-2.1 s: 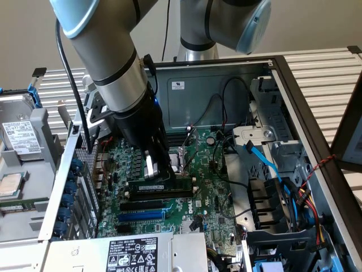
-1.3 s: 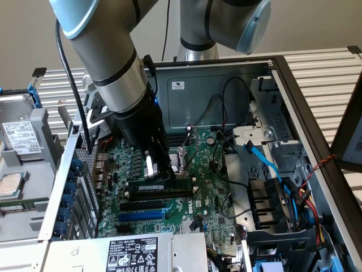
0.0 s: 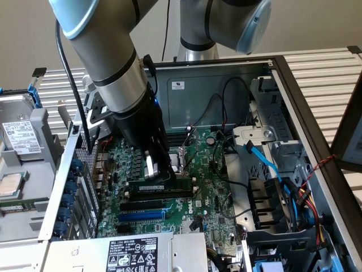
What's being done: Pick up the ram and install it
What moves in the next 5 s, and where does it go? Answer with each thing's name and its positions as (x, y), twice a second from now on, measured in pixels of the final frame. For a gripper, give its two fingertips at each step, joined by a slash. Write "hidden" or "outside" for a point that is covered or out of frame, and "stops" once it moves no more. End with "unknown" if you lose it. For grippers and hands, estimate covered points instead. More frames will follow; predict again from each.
black robot gripper: (171, 187)/(170, 184) (171, 187)/(170, 185) (171, 188)/(170, 185) (171, 188)/(170, 185) (171, 188)/(170, 185) (172, 190)/(170, 183) (172, 191)/(170, 182) (172, 191)/(170, 182) (171, 186)/(169, 179) stops

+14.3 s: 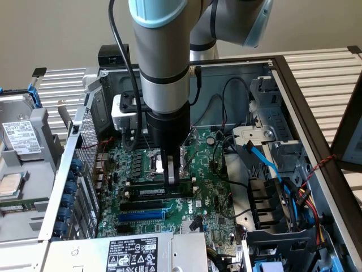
black robot gripper: (173, 188)/(173, 185) (173, 186)/(173, 184) (173, 185)/(173, 182) (174, 184)/(173, 181) (174, 184)/(173, 182) (173, 184)/(173, 182) (172, 183)/(171, 181) (166, 182)/(165, 179) (154, 182)/(154, 180) (148, 184)/(147, 182) (145, 185)/(145, 183)

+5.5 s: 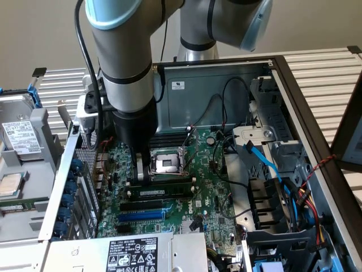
black robot gripper: (145, 186)/(145, 184) (150, 184)/(149, 181) (154, 182)/(153, 179) (158, 179)/(158, 177) (162, 177)/(162, 175) stops

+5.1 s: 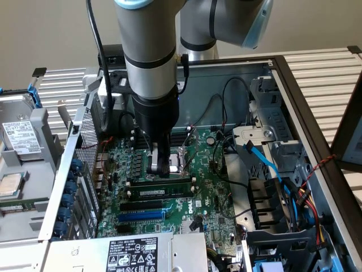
black robot gripper: (163, 177)/(163, 175) (165, 178)/(165, 176) (166, 179)/(166, 177) (167, 180)/(168, 178) (167, 181)/(169, 179) (168, 182)/(169, 179) (168, 183)/(170, 180) (169, 184)/(170, 182) (169, 184)/(171, 183) stops

